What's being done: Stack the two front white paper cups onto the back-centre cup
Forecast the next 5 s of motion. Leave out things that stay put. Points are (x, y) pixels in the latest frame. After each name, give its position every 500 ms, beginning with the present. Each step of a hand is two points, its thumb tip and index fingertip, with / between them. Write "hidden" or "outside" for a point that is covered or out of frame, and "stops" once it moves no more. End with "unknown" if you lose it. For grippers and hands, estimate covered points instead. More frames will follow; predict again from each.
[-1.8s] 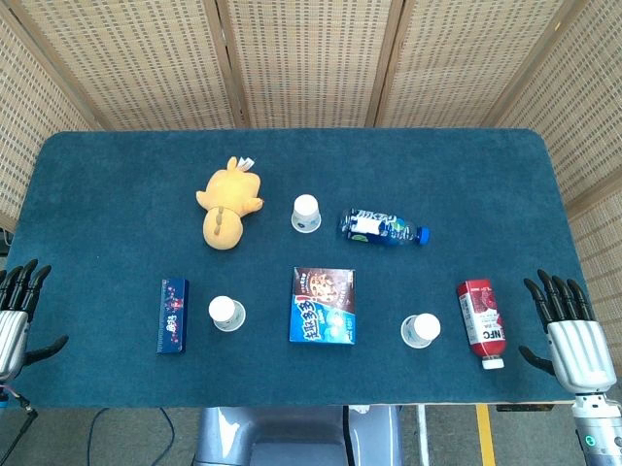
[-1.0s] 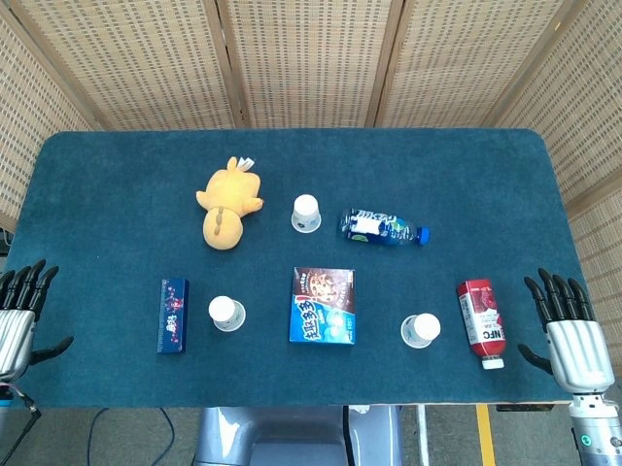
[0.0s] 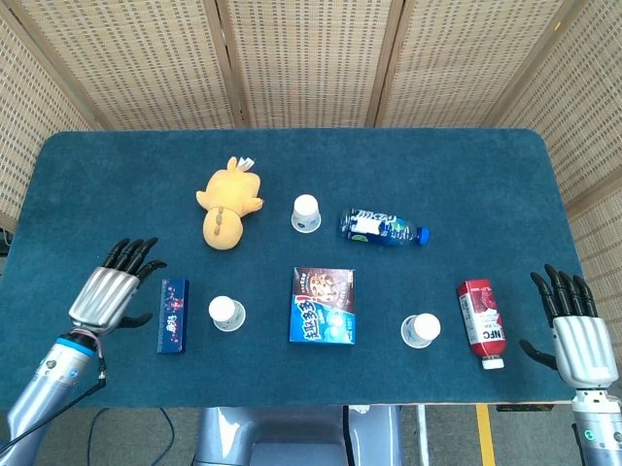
white paper cup: (226, 314) (226, 314) (226, 314) (230, 314) (238, 286) (259, 241) (290, 212) (304, 205) (305, 206) (306, 211) (306, 213)
left robot hand: (151, 315)/(165, 264) (181, 323)/(200, 275) (207, 329)/(228, 284) (217, 327)/(235, 288) (224, 303)/(241, 262) (244, 259)/(262, 216) (277, 228)/(294, 186) (294, 218)/(311, 180) (297, 217)/(317, 173) (298, 225)/(320, 169) (235, 248)/(248, 183)
right robot hand: (521, 342)/(533, 274) (525, 340)/(539, 272) (528, 339)/(545, 269) (529, 339)/(546, 269) (533, 337)/(553, 267) (538, 334)/(560, 265) (543, 332)/(568, 264) (550, 330)/(579, 262) (556, 329)/(588, 260) (555, 331)/(586, 263) (547, 332)/(575, 263)

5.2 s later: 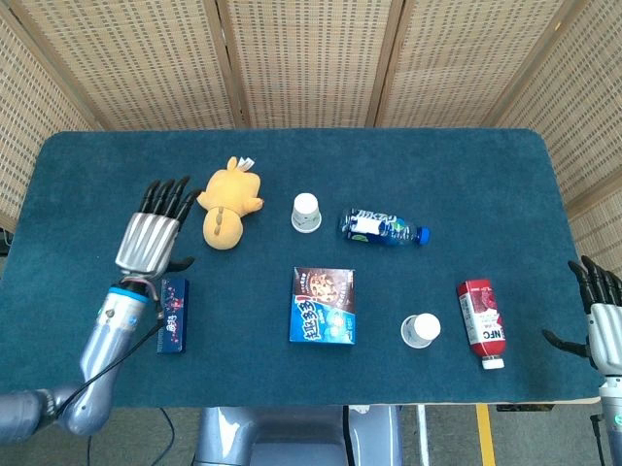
white paper cup: (420, 330) (420, 330) (420, 330) (420, 330) (420, 330) (420, 332) (416, 314) (385, 268) (340, 230) (318, 215) (310, 210)
left robot hand: (192, 259)/(200, 191) (125, 326)/(118, 257) (105, 343)/(91, 273) (103, 341)/(91, 273) (103, 340)/(91, 273) (104, 340)/(93, 274) (102, 337)/(90, 272) (100, 332)/(87, 267) (95, 325)/(81, 262) (91, 319)/(73, 257) (92, 318)/(75, 256)
right robot hand: (543, 332)/(570, 262) (520, 341)/(536, 275) (476, 356)/(470, 304) (446, 353)/(437, 303) (435, 351)/(425, 304) (430, 350)/(421, 308) (426, 333)/(418, 293) (395, 287)/(387, 247) (349, 247)/(341, 208) (327, 231)/(318, 192) (317, 226)/(309, 188)

